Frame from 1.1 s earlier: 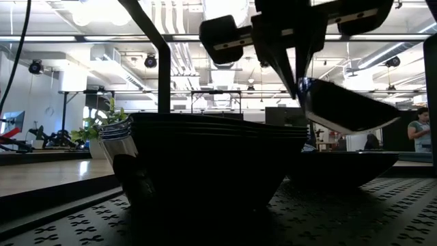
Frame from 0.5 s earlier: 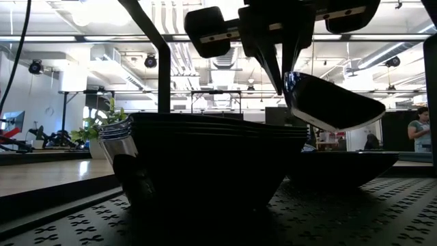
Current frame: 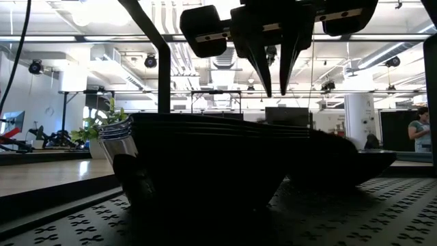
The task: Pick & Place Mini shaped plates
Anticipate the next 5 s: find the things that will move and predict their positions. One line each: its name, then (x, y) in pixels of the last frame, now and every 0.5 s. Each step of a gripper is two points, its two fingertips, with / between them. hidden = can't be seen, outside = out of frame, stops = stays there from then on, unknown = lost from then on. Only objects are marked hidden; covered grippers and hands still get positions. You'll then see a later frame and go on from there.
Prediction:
robot's right gripper: (283, 90)/(275, 91) (293, 74)/(281, 76) outside outside outside outside outside outside outside outside outside

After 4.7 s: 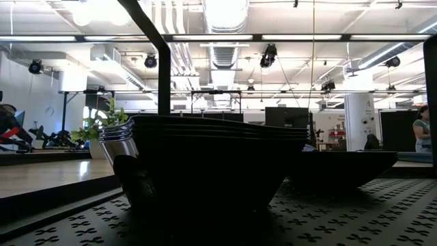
robot's left gripper: outside outside outside (99, 30)/(99, 30) (101, 50)/(101, 50) (101, 63)/(101, 63) stops
robot's right gripper: outside outside outside (378, 13)/(378, 13) (373, 40)/(373, 40) stops

